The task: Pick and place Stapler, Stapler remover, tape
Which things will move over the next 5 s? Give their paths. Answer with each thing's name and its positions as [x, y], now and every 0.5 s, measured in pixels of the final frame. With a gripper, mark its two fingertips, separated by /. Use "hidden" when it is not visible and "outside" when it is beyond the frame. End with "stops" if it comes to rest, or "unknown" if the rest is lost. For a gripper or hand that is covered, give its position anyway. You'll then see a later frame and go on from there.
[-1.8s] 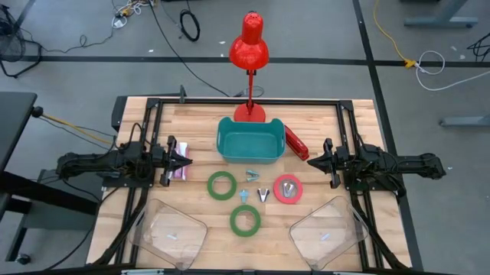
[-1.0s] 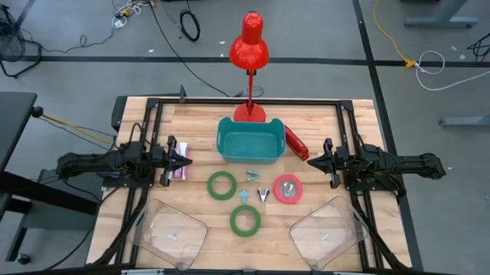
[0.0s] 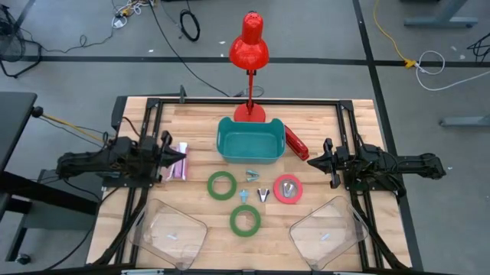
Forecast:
robot's left gripper: [186, 156]/[186, 156] [178, 151]/[178, 151] [179, 149]/[179, 149] [184, 138]/[184, 139] [189, 129]/[189, 129] [191, 132]/[193, 137] [190, 128]/[197, 141] [186, 116]/[196, 130] [174, 126]/[189, 135] [174, 134]/[191, 140] [176, 143]/[192, 147]

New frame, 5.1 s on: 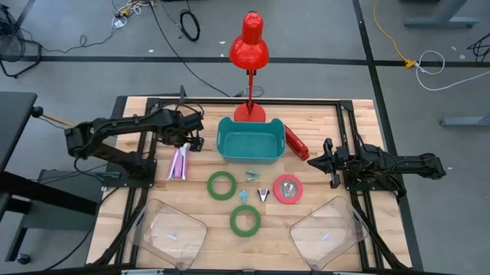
pink and white stapler: [178, 162] [178, 162] [178, 162] [178, 162] [178, 162] [178, 162] [178, 162] [178, 163] [178, 155] [178, 147] [191, 133]
robot's left gripper: [177, 145]/[193, 149] [174, 145]/[190, 149] [172, 145]/[190, 149] [172, 142]/[189, 148] [172, 148]/[189, 150] [172, 150]/[190, 152] [175, 151]/[187, 152] [175, 151]/[186, 152] [174, 148]/[185, 151] [178, 132]/[189, 136] [194, 113]/[203, 120]

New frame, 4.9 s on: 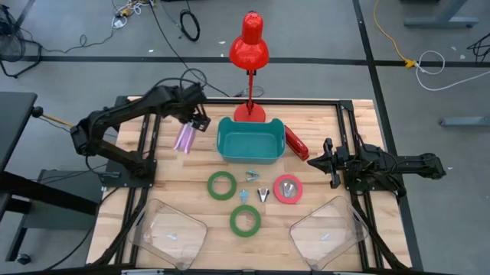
pink and white stapler: [188, 135] [204, 124] [222, 119] [234, 120] [243, 121] [245, 123] [241, 123] [237, 122] [234, 123] [228, 126] [217, 128]
robot's left gripper: [189, 117]/[199, 122] [208, 107]/[216, 115] [230, 105]/[235, 116] [239, 107]/[243, 119] [251, 107]/[253, 119] [257, 110]/[258, 122] [249, 110]/[251, 122] [245, 112]/[246, 124] [246, 108]/[248, 121] [236, 114]/[239, 126] [227, 117]/[228, 129]

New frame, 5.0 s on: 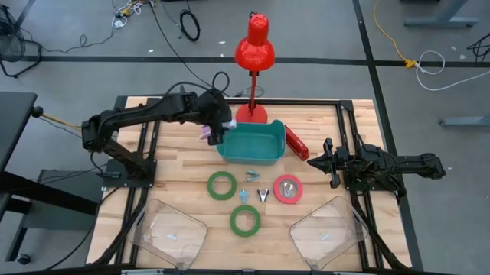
pink and white stapler: [217, 128] [210, 132] [210, 131] [224, 126] [233, 125] [240, 128] [246, 132] [247, 136] stops
robot's left gripper: [227, 117]/[228, 129] [222, 124]/[221, 136] [224, 124]/[222, 136] [239, 120]/[237, 132] [247, 120]/[245, 131] [254, 122]/[251, 134] [260, 126]/[257, 137] [260, 132]/[257, 143] stops

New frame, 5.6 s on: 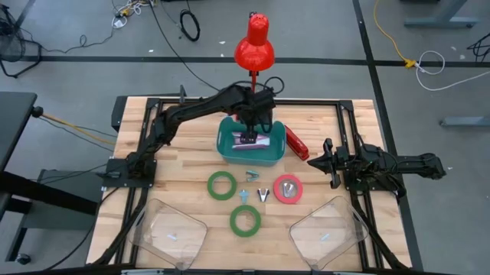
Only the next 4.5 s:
robot's left gripper: [255, 118]/[253, 134] [247, 120]/[247, 137] [250, 123]/[250, 140] [234, 130]/[235, 148] [220, 141]/[219, 159] [218, 164]/[212, 181] [218, 176]/[208, 192] [220, 182]/[210, 198] [222, 186]/[212, 200] [222, 190]/[211, 204]

